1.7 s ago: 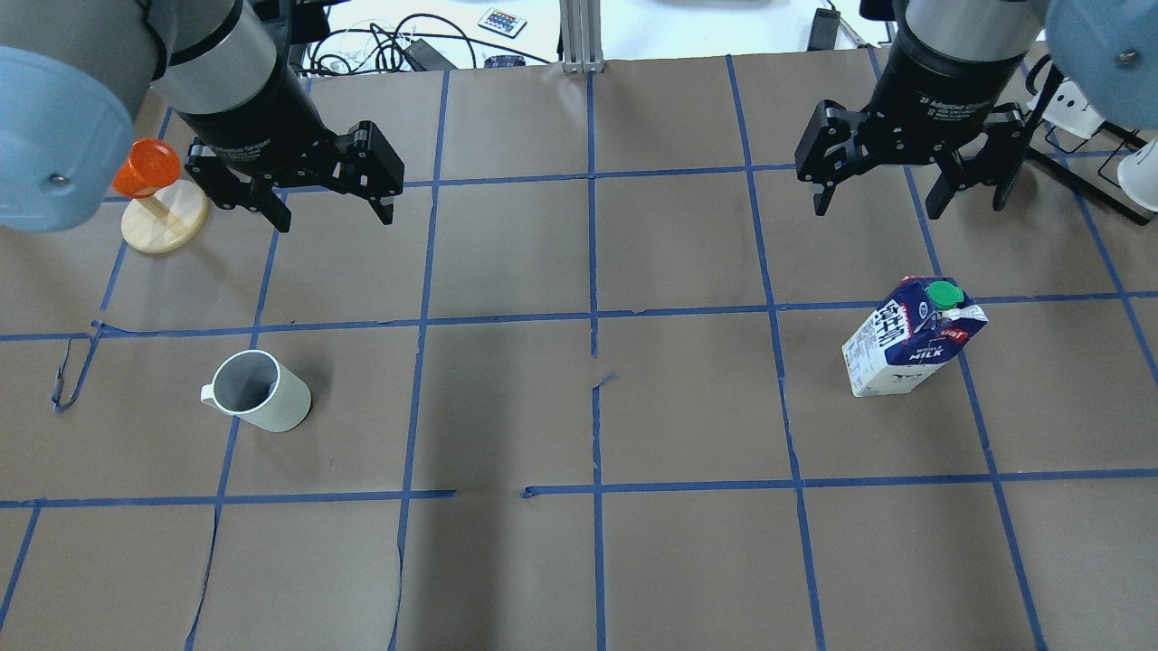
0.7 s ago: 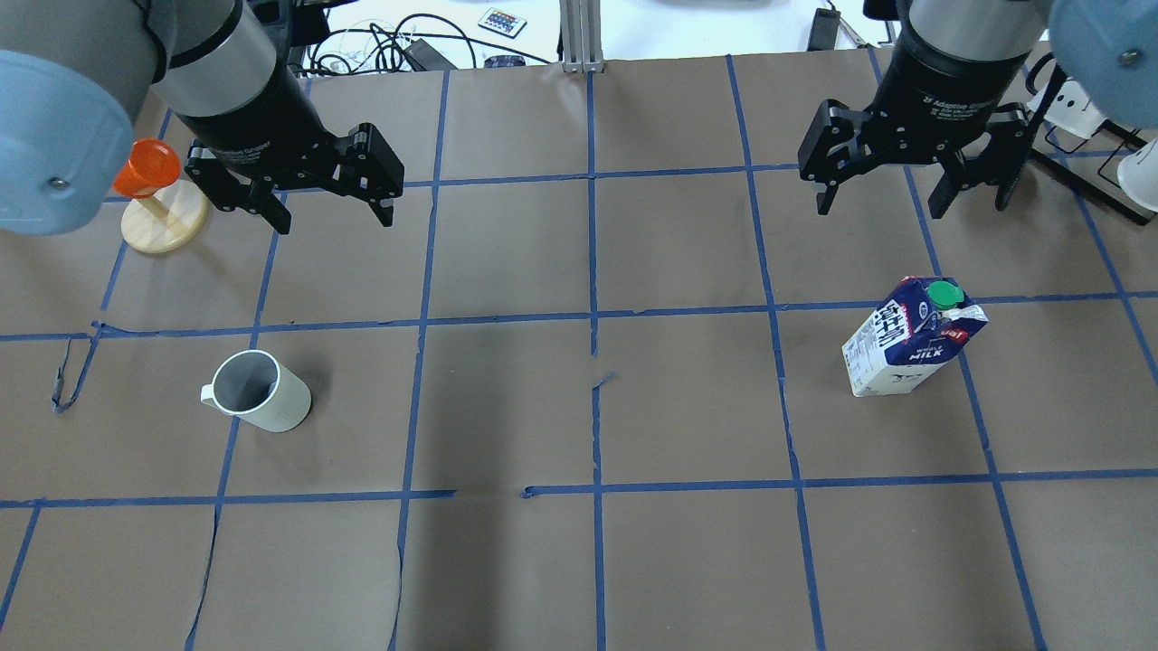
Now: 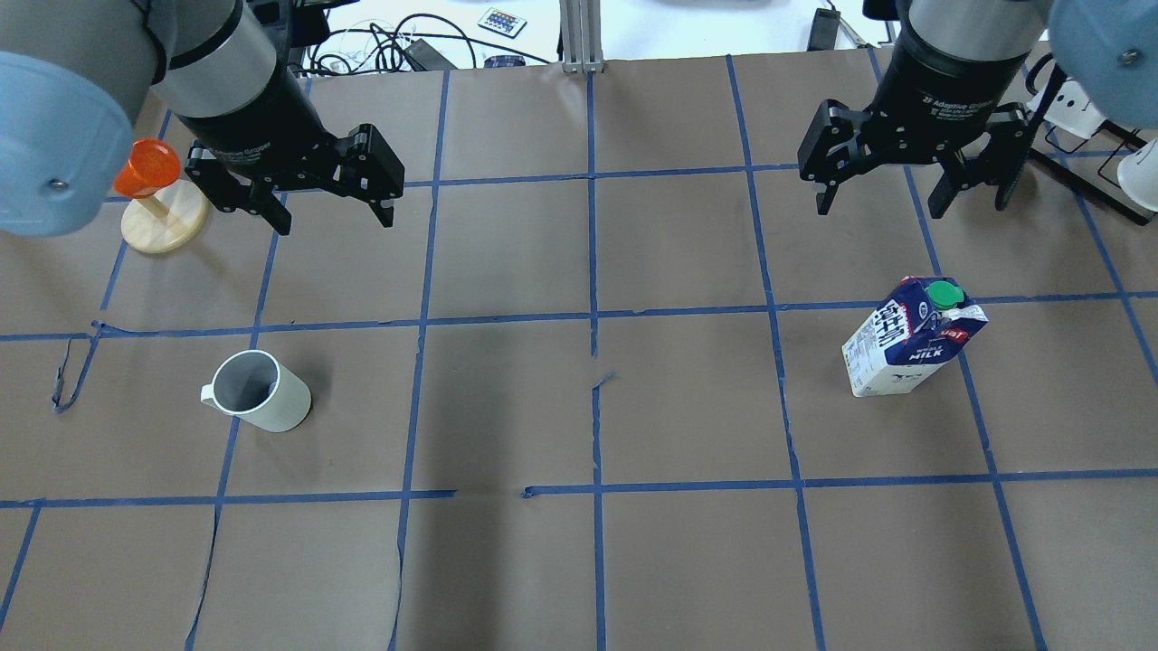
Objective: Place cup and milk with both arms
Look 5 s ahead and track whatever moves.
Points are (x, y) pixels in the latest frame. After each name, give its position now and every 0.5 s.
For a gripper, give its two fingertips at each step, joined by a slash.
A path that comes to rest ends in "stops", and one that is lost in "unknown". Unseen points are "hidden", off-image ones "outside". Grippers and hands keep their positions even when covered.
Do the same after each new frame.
white mug: (259, 391) (259, 391) (259, 391) (259, 391) (259, 391) (259, 391) (259, 391) (270, 369) (305, 335) (443, 338) (567, 350)
robot's left gripper: (292, 227)/(386, 218) (296, 228)/(389, 218) (294, 227)/(387, 218) (287, 243)/(378, 240) (254, 335)/(331, 338) (256, 385)/(321, 396) (268, 389)/(316, 401) (283, 384)/(285, 384) (326, 333)/(328, 334) (476, 320)/(479, 320) (595, 346)/(598, 346)
robot's right gripper: (825, 207)/(927, 211) (823, 207)/(926, 211) (822, 207)/(924, 212) (822, 208)/(925, 212) (826, 207)/(929, 211) (862, 195)/(959, 192) (895, 214)/(985, 209) (906, 265)/(987, 260) (901, 292)/(980, 288) stops

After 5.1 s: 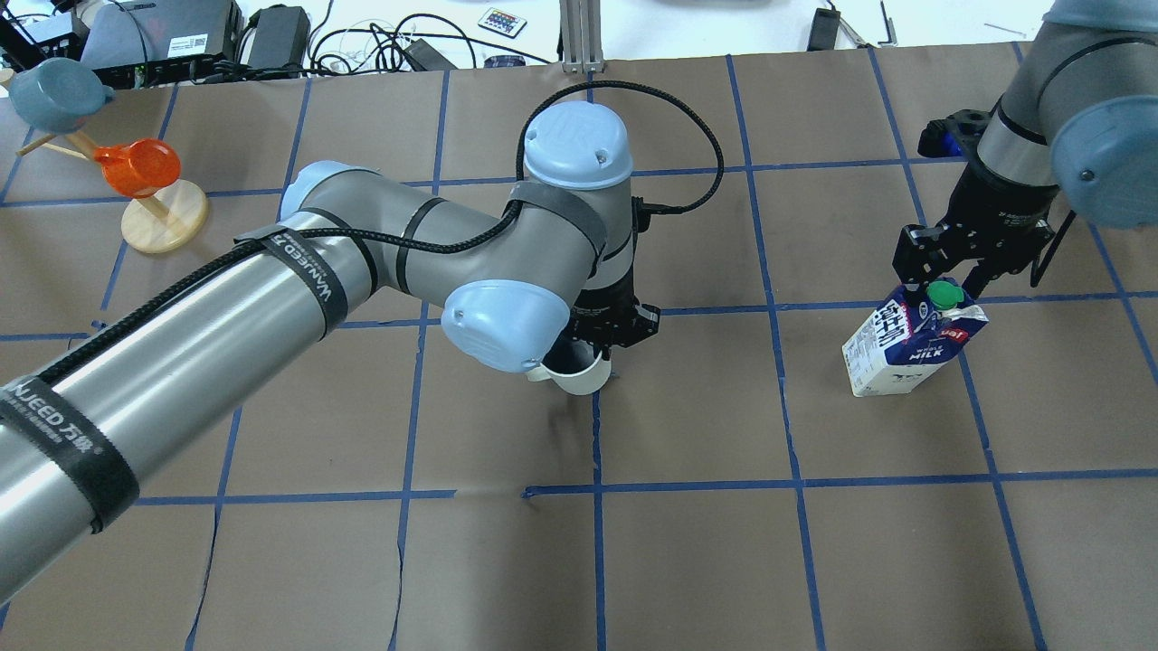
white mug: (572, 354) (581, 384) stops
blue and white milk carton: (912, 336) (912, 336) (912, 336) (892, 326) (817, 319) (747, 327) (699, 336) (675, 345) (665, 352) stops
robot's left gripper: (599, 350)/(602, 350) (608, 381)/(611, 381) (590, 362)/(630, 366) (521, 274)/(597, 272) (391, 225)/(478, 208) (268, 221)/(361, 197) (254, 222)/(349, 204) stops
robot's right gripper: (905, 298)/(970, 293) (908, 311)/(962, 308) (911, 312)/(957, 310) (914, 301)/(946, 301) (821, 286)/(854, 288) (725, 298)/(757, 299) (687, 309)/(718, 308) (667, 321)/(698, 322) (653, 329)/(685, 330) (650, 331)/(683, 333) (634, 312)/(714, 316)

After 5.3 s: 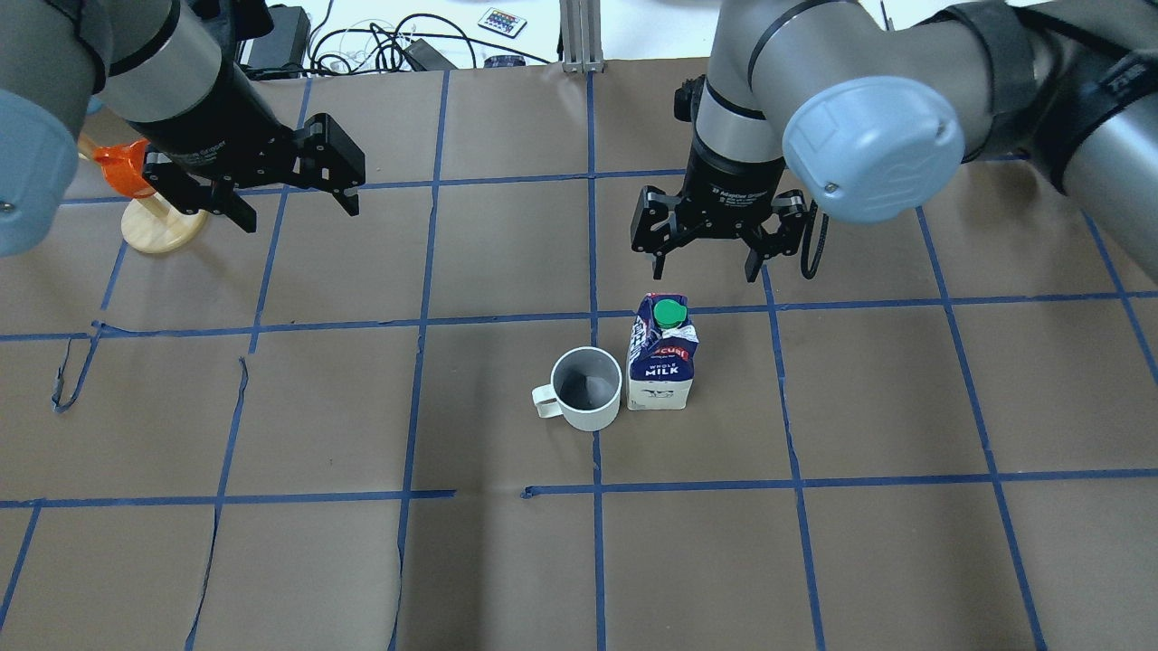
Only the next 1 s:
robot's right gripper: (660, 272)/(745, 276) (770, 221)/(864, 229) (818, 226)/(921, 231)

